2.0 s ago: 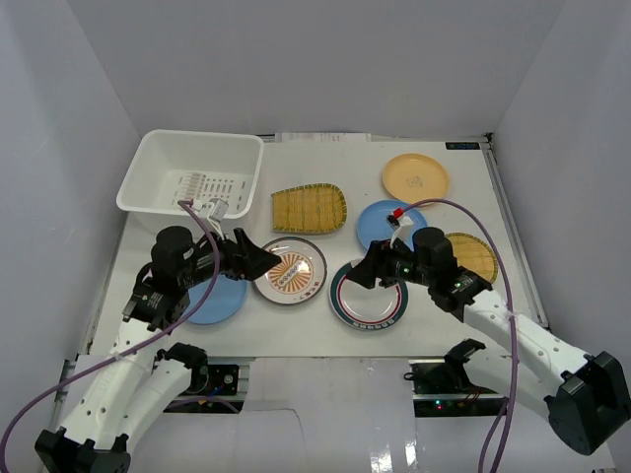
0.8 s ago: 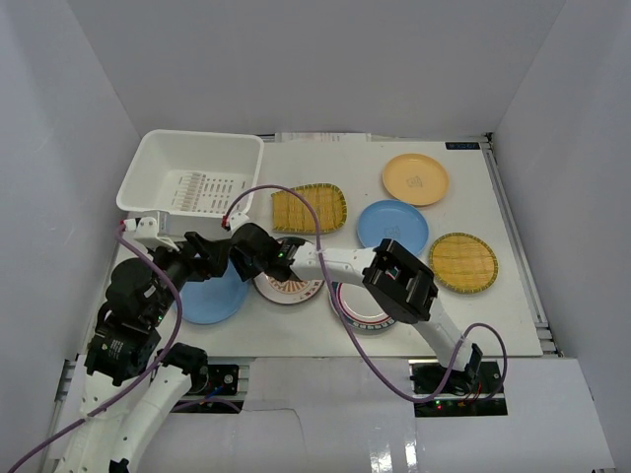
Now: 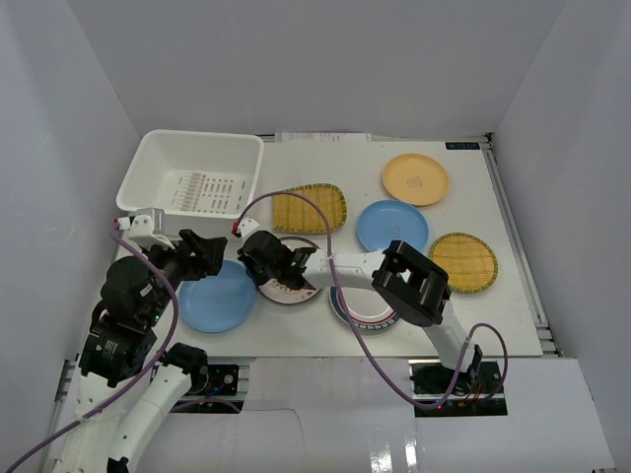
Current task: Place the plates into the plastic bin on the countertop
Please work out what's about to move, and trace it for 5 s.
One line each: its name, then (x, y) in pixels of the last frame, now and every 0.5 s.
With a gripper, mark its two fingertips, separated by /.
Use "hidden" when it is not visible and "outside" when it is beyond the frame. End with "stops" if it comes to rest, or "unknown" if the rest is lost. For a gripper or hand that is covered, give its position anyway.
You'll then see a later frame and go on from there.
blue plate: (217, 297) (213, 300) (211, 250) (209, 200) (211, 177) (218, 194) stops
orange sunburst patterned plate: (290, 269) (293, 267) (292, 267) (291, 268) (290, 268) (290, 268) (290, 268) (292, 266) (295, 262) (261, 173) (206, 184)
green-rimmed white plate: (369, 294) (369, 294) (369, 294) (369, 294) (369, 294) (369, 294) (369, 294) (369, 294) (369, 294) (366, 294) (356, 291)
robot's left gripper: (196, 238)/(224, 236) (196, 242)/(224, 239) (196, 243)/(223, 240) (194, 236)/(214, 233) (224, 280)/(240, 272) (242, 306)/(258, 294) (253, 290)/(265, 281) (261, 271)/(261, 271) (263, 262)/(263, 262) (213, 182)/(213, 182) (179, 196)/(179, 195)
robot's right gripper: (247, 273)/(249, 271) (243, 279)/(245, 277) (250, 260)/(250, 260) (271, 155)/(271, 155) (242, 162)/(242, 162) (237, 178)/(248, 173) (346, 273)/(356, 270) (384, 303)/(405, 309) (396, 304)/(414, 312) (389, 303)/(399, 308) (390, 301)/(390, 301)

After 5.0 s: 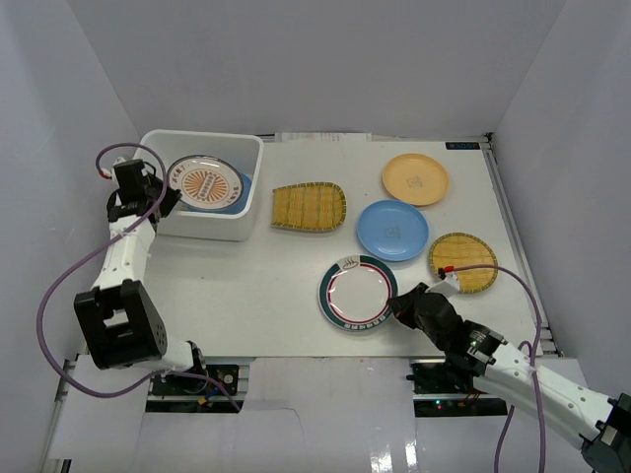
orange sunburst patterned plate: (205, 183) (210, 196) hidden hidden hidden hidden hidden hidden hidden hidden hidden
green-rimmed white plate: (358, 293) (339, 273) (296, 242) (247, 217) (214, 200) stops
oblong woven bamboo tray: (309, 207) (309, 207) (309, 207) (309, 207) (309, 207) (309, 207) (309, 207) (309, 206) (321, 196) (251, 166) (200, 179)
robot's left gripper: (178, 195)/(178, 195) (176, 191)/(193, 168) (199, 171)/(218, 163) (217, 167)/(237, 173) (227, 198)/(247, 192) (309, 230)/(332, 224) (306, 248)/(327, 233) (304, 233)/(312, 225) (306, 222)/(307, 220) (249, 157)/(251, 155) (159, 193)/(160, 191)
robot's right gripper: (390, 301)/(390, 301) (380, 279)/(380, 279) (309, 185)/(309, 185) (227, 156)/(227, 156) (221, 173)/(235, 171) (375, 191)/(378, 192) (396, 256)/(404, 257) (389, 275)/(396, 276) (386, 277)/(396, 279) (384, 274)/(400, 280) (386, 267)/(403, 277)

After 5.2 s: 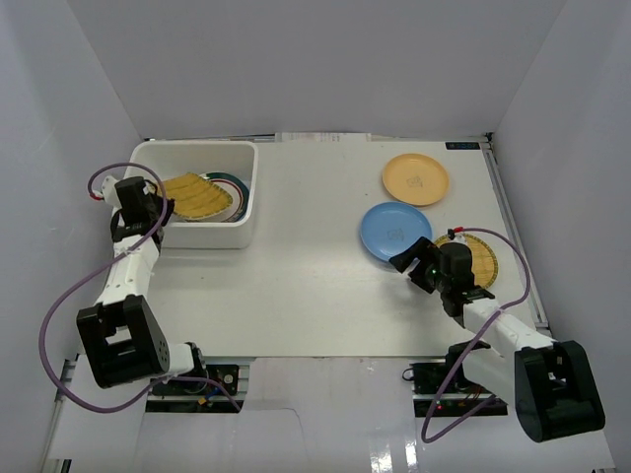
oblong woven bamboo tray: (194, 196) (209, 197) (213, 196) (213, 196) (213, 196) hidden (213, 196) stops
blue plate: (395, 233) (391, 232) (359, 221) (281, 170) (188, 172) (177, 196) (174, 200) stops
plain orange plate: (415, 179) (415, 179) (415, 179) (415, 179) (415, 179) (415, 179) (415, 179) (415, 179) (413, 179) (403, 180) (366, 181)
robot's left gripper: (167, 204)/(168, 201) (170, 193)/(184, 169) (235, 203)/(251, 204) (242, 190)/(256, 215) (257, 184)/(272, 198) (247, 177)/(266, 178) (334, 193)/(358, 188) (365, 197)/(387, 190) (374, 189)/(389, 182) (369, 188)/(369, 188) (340, 163)/(340, 163)
robot's right gripper: (391, 258)/(409, 271) (396, 251)/(404, 261) (389, 254)/(389, 254) (308, 168)/(308, 168) (228, 181)/(228, 181) (227, 190)/(242, 186) (387, 212)/(387, 212) (400, 266)/(402, 266) (394, 276)/(397, 276) (397, 270)/(400, 270) (404, 247)/(416, 248)

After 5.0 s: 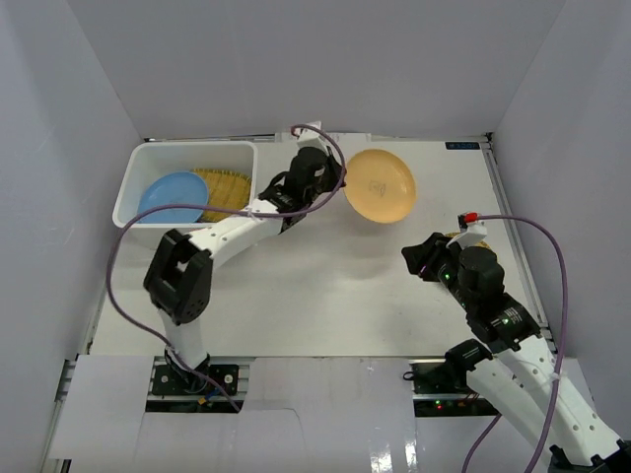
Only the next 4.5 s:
plain orange plate: (380, 185) (231, 144) (176, 184) (173, 196) (173, 196) (173, 196) (173, 196) (173, 196) (173, 196) hidden
round woven bamboo plate: (463, 262) (463, 262) (463, 262) (463, 262) (463, 261) (457, 254) (414, 213) (299, 159) (201, 170) (180, 194)
robot's left gripper: (342, 169)/(342, 169) (184, 151)/(184, 151) (138, 207)/(138, 207) (158, 197)/(175, 174) (236, 176)/(255, 181) (240, 180)/(258, 189) (248, 181)/(262, 190) (244, 161)/(256, 180) (224, 158)/(245, 163) (208, 155)/(233, 154)
robot's right gripper: (403, 249)/(415, 250) (402, 249)/(412, 251) (400, 264)/(408, 266) (437, 247)/(460, 261) (487, 262)/(501, 287) (464, 272)/(466, 280) (454, 240)/(454, 240) (319, 148)/(319, 148) (222, 165)/(222, 165) (225, 165)/(248, 165)

